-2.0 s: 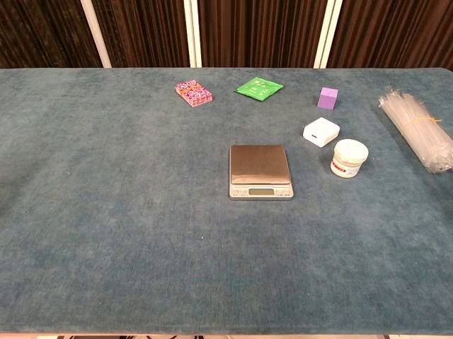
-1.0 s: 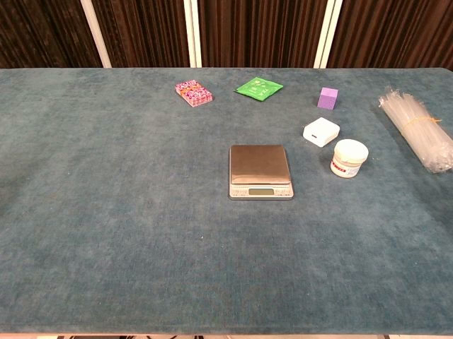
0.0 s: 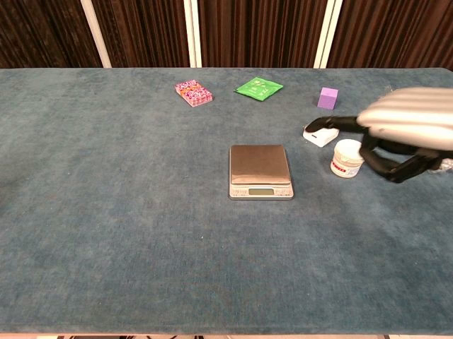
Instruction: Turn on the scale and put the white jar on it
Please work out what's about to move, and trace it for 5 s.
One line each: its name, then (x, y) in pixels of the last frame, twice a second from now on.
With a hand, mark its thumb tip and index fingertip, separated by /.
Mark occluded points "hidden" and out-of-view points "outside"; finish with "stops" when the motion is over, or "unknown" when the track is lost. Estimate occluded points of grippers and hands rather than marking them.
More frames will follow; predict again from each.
five-fingered robot hand: (398, 179)/(306, 130) (344, 198)/(262, 156) (323, 206)/(248, 167) (307, 214)/(238, 177) (300, 221)/(234, 186) (299, 222)/(234, 187) (299, 224)/(234, 190) (300, 226)/(235, 192) (300, 226)/(237, 192) (297, 221)/(237, 188) (290, 187)/(237, 155)

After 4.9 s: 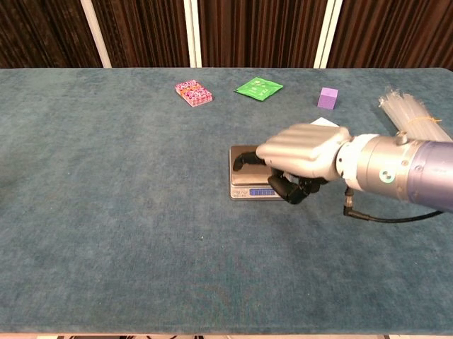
white jar: hidden (349, 158) (349, 158) (349, 158) (349, 158) (346, 154) (313, 138) (287, 148) (272, 153) stops
five-fingered robot hand: (292, 201)/(235, 169) (282, 132)/(246, 99) (330, 148)/(295, 109) (346, 157)/(314, 121) (354, 166)/(323, 131) (350, 162)/(329, 143) (319, 147)/(297, 130) (292, 156)/(268, 136) (278, 159)/(248, 128) (321, 141)/(283, 87) (435, 121)/(397, 46)

